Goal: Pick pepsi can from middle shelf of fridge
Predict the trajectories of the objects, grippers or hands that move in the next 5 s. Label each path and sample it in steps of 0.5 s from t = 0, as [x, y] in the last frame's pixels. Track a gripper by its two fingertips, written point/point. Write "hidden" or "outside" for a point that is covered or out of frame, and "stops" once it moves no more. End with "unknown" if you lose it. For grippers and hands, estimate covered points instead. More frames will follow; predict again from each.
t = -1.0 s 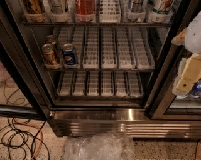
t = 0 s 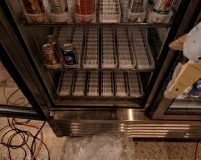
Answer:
robot gripper: [166, 95]/[170, 46] [153, 96]/[162, 50] [140, 96]/[155, 55] [127, 95]/[146, 59] [111, 91]/[135, 59] [110, 85]/[136, 55] [106, 84]/[131, 54] [93, 77]/[119, 49] [80, 70]/[106, 44] [75, 68]/[100, 44] [73, 69]/[99, 45]

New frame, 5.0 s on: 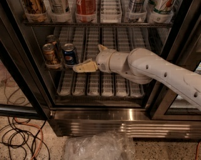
blue pepsi can: [70, 56] [70, 56] [70, 56] [70, 56] [70, 56] [70, 56] [71, 54] [73, 51] [79, 45] [84, 45] [91, 47]
robot gripper: [73, 69]/[99, 45] [67, 68]/[92, 46] [60, 66]/[84, 44] [56, 63]/[80, 43] [54, 60]/[75, 43] [57, 56]/[70, 44] [59, 54]/[71, 43] [62, 49]/[74, 40] [67, 42]/[79, 32] [71, 41]/[84, 32] [78, 42]/[91, 32]

